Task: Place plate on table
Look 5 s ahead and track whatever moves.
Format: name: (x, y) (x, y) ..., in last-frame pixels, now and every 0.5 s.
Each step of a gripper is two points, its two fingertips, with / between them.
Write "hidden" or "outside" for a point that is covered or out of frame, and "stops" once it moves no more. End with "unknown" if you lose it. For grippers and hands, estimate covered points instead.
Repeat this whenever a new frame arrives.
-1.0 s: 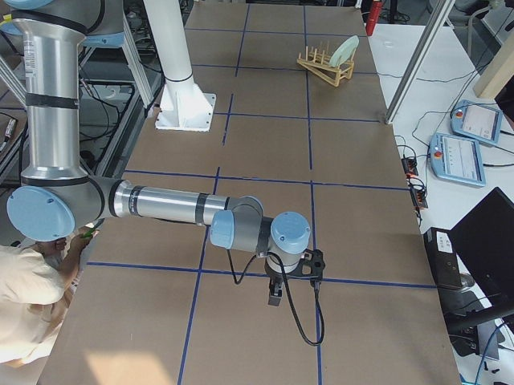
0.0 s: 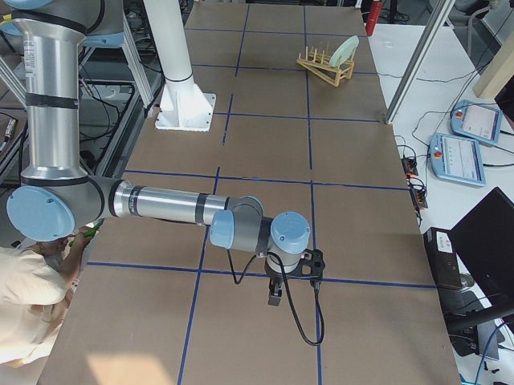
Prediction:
pale green plate: (344, 51) (344, 51) (344, 51) (344, 51) (344, 51) (344, 51) (344, 51) (344, 51) (343, 48) (337, 42) (320, 49)
right gripper: outside outside outside outside outside (345, 36)/(358, 27) (349, 37)/(358, 31) (354, 37)/(358, 34) (355, 35)/(357, 33) (350, 30)/(352, 29) (332, 43)/(335, 41)

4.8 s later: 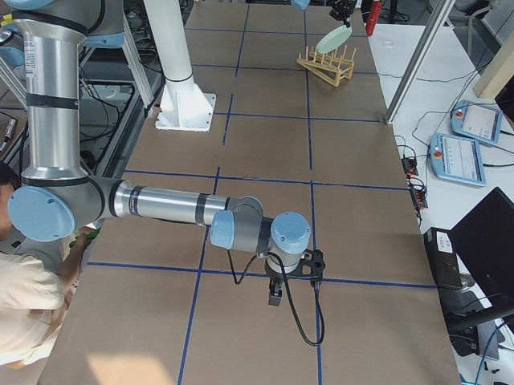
pale green plate: (334, 39) (306, 59) (284, 75) (271, 84) stops
right gripper: (347, 28)/(349, 26) (317, 59)/(319, 56) (293, 82)/(295, 80) (279, 94)/(280, 92) (291, 77)/(292, 74) (302, 60)/(303, 57) outside outside outside outside outside

